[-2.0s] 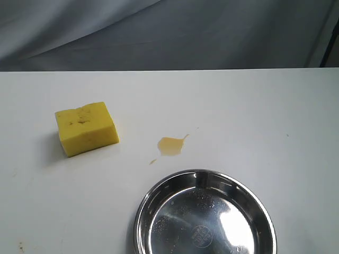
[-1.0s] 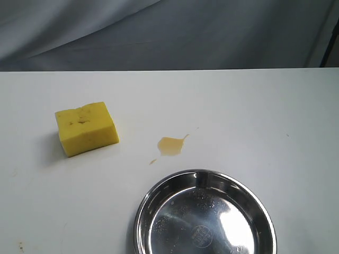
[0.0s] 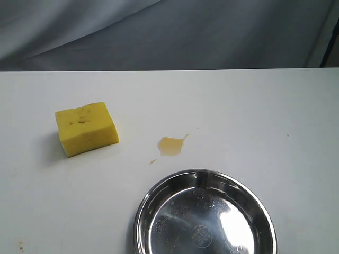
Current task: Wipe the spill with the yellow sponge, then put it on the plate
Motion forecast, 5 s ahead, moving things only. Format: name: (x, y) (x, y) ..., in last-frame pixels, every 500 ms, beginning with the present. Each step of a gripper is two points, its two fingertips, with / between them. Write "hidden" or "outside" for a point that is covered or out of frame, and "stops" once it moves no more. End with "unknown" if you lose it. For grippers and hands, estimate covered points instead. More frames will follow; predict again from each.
yellow sponge: (86, 129) (86, 129) (86, 129) (86, 129) (86, 129) (86, 129) (111, 115) (156, 133) (166, 150) stops
robot's right gripper: outside (282, 72)/(282, 72) (148, 93)/(148, 93) (107, 88)/(110, 87) (99, 120)/(117, 111) (103, 120)/(106, 119) (125, 94)/(126, 94) (172, 122)/(173, 122) (185, 147)/(192, 144) (185, 117)/(203, 108) (153, 134)/(167, 118)

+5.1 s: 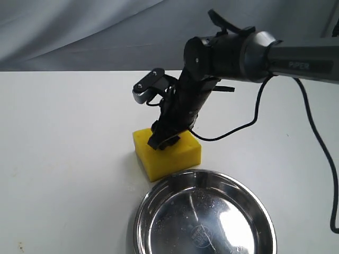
yellow sponge: (166, 150) (166, 152) (147, 161) (158, 151) (182, 138) (114, 167) (196, 126) (127, 169) (134, 162) (164, 141) (152, 150)
robot's right gripper: (158, 144)/(172, 128) (162, 150)/(163, 149) (132, 166)/(133, 164) (187, 134)/(188, 133) (177, 139)/(178, 138) (114, 160)/(114, 158) (198, 124)/(198, 123) (131, 162)/(131, 161) (84, 188)/(85, 187) (180, 131)/(181, 130) (155, 147)/(156, 146)

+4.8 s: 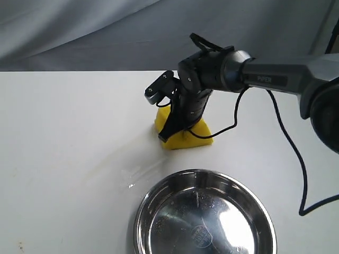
yellow sponge: (183, 128) (105, 183) (129, 167) (153, 152) (154, 154) (121, 182) (193, 140) (152, 161) (151, 184) (184, 206) (209, 224)
robot's right gripper: (179, 134)/(180, 133) (101, 188)/(101, 186) (116, 176)/(116, 175) (177, 145)/(178, 144) (133, 177)/(133, 176) (127, 181)/(127, 180) (198, 147)/(198, 146) (135, 177)/(136, 176) (141, 128)/(142, 127) (206, 200)/(207, 199) (203, 221)/(209, 214)

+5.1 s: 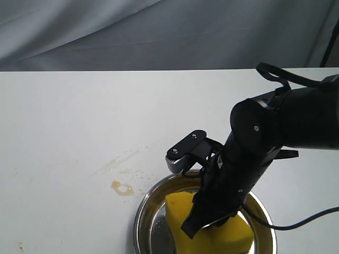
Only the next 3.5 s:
robot's right gripper: (201, 224)/(211, 213) (187, 196)/(203, 180) (282, 115)/(283, 115) outside outside outside outside outside

